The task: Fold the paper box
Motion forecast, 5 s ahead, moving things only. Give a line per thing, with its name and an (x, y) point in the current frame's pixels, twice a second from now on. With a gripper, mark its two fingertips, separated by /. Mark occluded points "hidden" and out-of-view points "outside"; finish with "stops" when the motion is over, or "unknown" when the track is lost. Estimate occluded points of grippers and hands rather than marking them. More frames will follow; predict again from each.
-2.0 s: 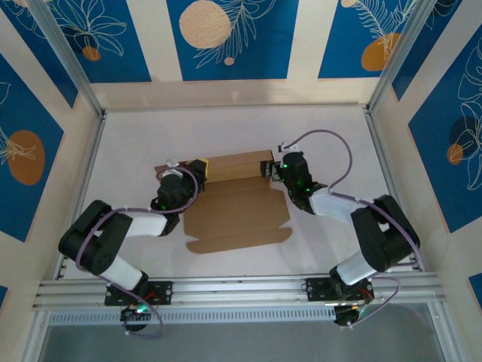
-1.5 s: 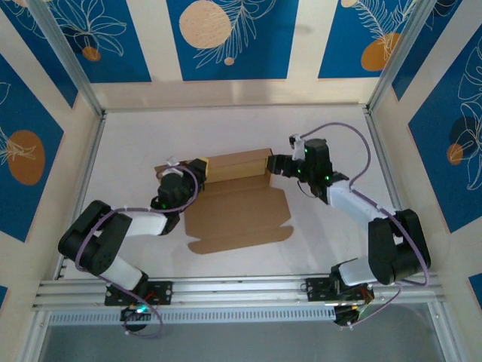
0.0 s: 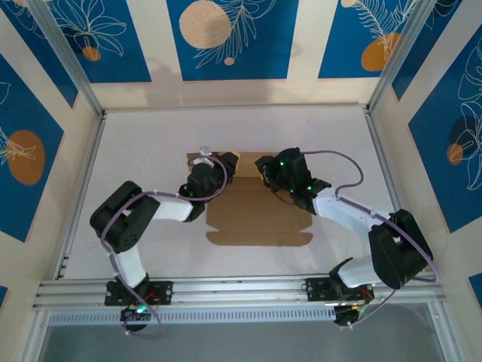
brown cardboard box: (255, 197) (258, 196) (261, 196) (266, 195) (273, 195) stops
robot's left gripper: (239, 155)/(239, 155) (244, 153)/(244, 153) (247, 161)/(249, 155) (232, 172)/(241, 166) (194, 140)/(207, 135) (231, 157)/(242, 152) (233, 158)/(244, 153) (229, 149)/(241, 145) (234, 152)/(245, 148) (243, 155)/(254, 150) (243, 160)/(252, 154)
robot's right gripper: (257, 162)/(260, 169) (258, 158)/(259, 163) (264, 158)/(264, 159) (270, 158)/(270, 158) (280, 157)/(280, 158) (280, 159)/(280, 160) stops

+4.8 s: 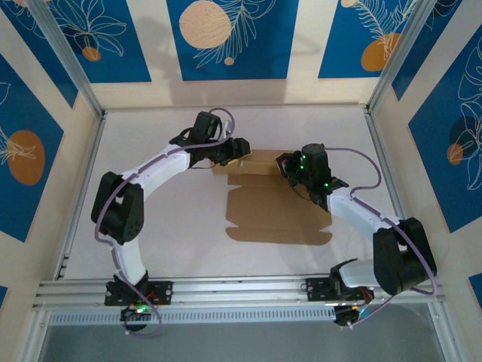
brown cardboard box: (275, 196) (276, 195) (277, 194) (278, 194) (280, 191) (282, 185) (281, 183) (280, 185) (280, 187) stops
robot's left gripper: (241, 158)/(252, 153) (249, 157)/(254, 152) (254, 153)/(256, 149) (226, 160)/(234, 155) (223, 176)/(233, 172) (227, 171)/(239, 165) (233, 180)/(244, 173) (234, 180)/(239, 177) (236, 179)/(241, 178) (247, 175)/(252, 174) (250, 178)/(256, 177)
robot's right gripper: (277, 159)/(277, 160) (277, 159)/(277, 159) (280, 157)/(280, 157) (280, 156)/(281, 157) (281, 155)/(282, 156) (281, 143)/(281, 144) (280, 144)/(280, 144) (279, 146)/(279, 146) (278, 146)/(278, 147) (274, 149)/(274, 149) (273, 149)/(274, 149)

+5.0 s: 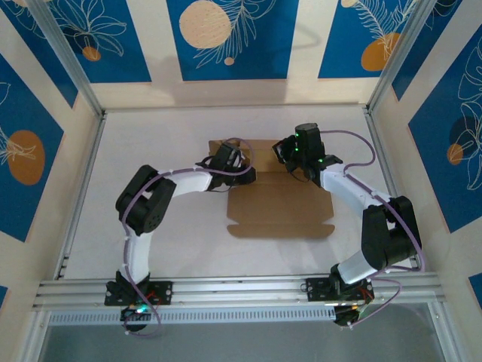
brown cardboard box: (277, 189) (278, 189) (280, 188) (280, 187) (279, 186) (279, 185) (279, 184) (279, 183) (279, 183) (282, 182) (284, 181)
robot's left gripper: (250, 178)/(256, 177) (235, 176)/(247, 176) (203, 147)/(218, 155) (213, 145)/(224, 158) (227, 152)/(230, 156) (231, 155)/(232, 155) (235, 154)/(243, 153) (225, 149)/(236, 150) (181, 139)/(193, 140) (202, 160)/(211, 164) (228, 170)/(236, 179)

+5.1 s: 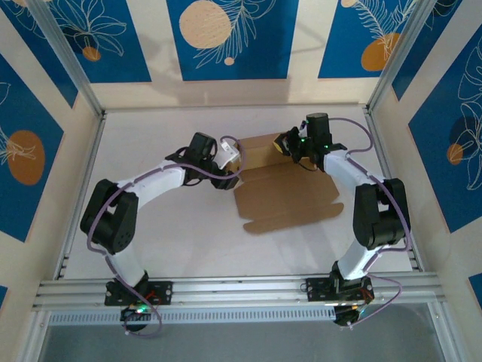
brown cardboard box: (285, 181) (282, 181) (276, 180) (268, 181) (265, 181) (271, 178) (280, 176) (282, 179) (283, 181) (283, 182) (278, 182)
robot's left gripper: (229, 170)/(238, 180) (226, 163)/(231, 167) (220, 161)/(220, 161) (212, 156)/(213, 156) (213, 153)/(217, 151) (220, 147)/(226, 144) (215, 139)/(227, 139) (189, 139)/(202, 142) (212, 166)/(221, 175) (230, 167)/(242, 182) (234, 161)/(245, 174)
robot's right gripper: (274, 143)/(274, 143) (273, 143)/(273, 143) (270, 144)/(270, 144) (261, 145)/(261, 146) (261, 144)/(261, 145) (265, 141)/(265, 142) (273, 139)/(273, 139) (274, 144)/(274, 144) (273, 145)/(273, 145) stops

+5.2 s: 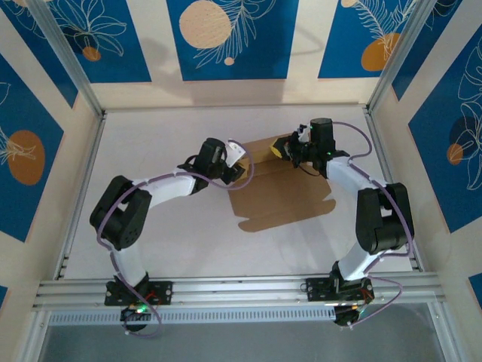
brown cardboard box: (276, 181) (273, 179) (268, 177) (266, 176) (265, 177) (266, 185) (266, 193) (267, 193) (267, 192) (263, 192) (259, 192)
robot's left gripper: (234, 159)/(243, 167) (233, 153)/(240, 159) (230, 151)/(236, 154) (229, 150)/(233, 152) (227, 149)/(230, 151) (239, 148)/(241, 149) (240, 149)/(242, 151) (241, 150)/(243, 151) (241, 149)/(245, 151) (231, 148)/(239, 153) (238, 146)/(245, 150)
robot's right gripper: (270, 147)/(271, 147) (268, 149)/(268, 149) (263, 150)/(263, 150) (260, 145)/(264, 155) (256, 144)/(262, 155) (261, 152)/(274, 165) (270, 141)/(275, 146) (259, 140)/(262, 144) (253, 140)/(255, 144) stops

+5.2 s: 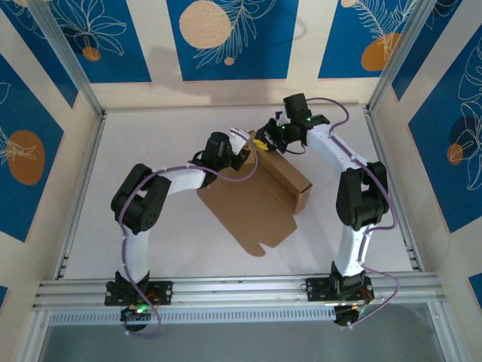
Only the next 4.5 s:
brown cardboard box: (258, 192) (254, 191) (253, 191) (254, 192) (258, 194) (263, 195) (267, 194) (271, 194) stops
robot's left gripper: (244, 146)/(249, 150) (246, 146)/(252, 152) (251, 146)/(252, 147) (251, 147)/(252, 148) (254, 150)/(254, 150) stops
robot's right gripper: (253, 141)/(256, 144) (252, 142)/(255, 144) (251, 142)/(254, 144) (257, 130)/(264, 140) (269, 146)/(271, 149) (263, 152)/(263, 153) (264, 149)/(267, 154) (268, 136)/(268, 137) (261, 150)/(261, 151) (262, 149)/(262, 149)

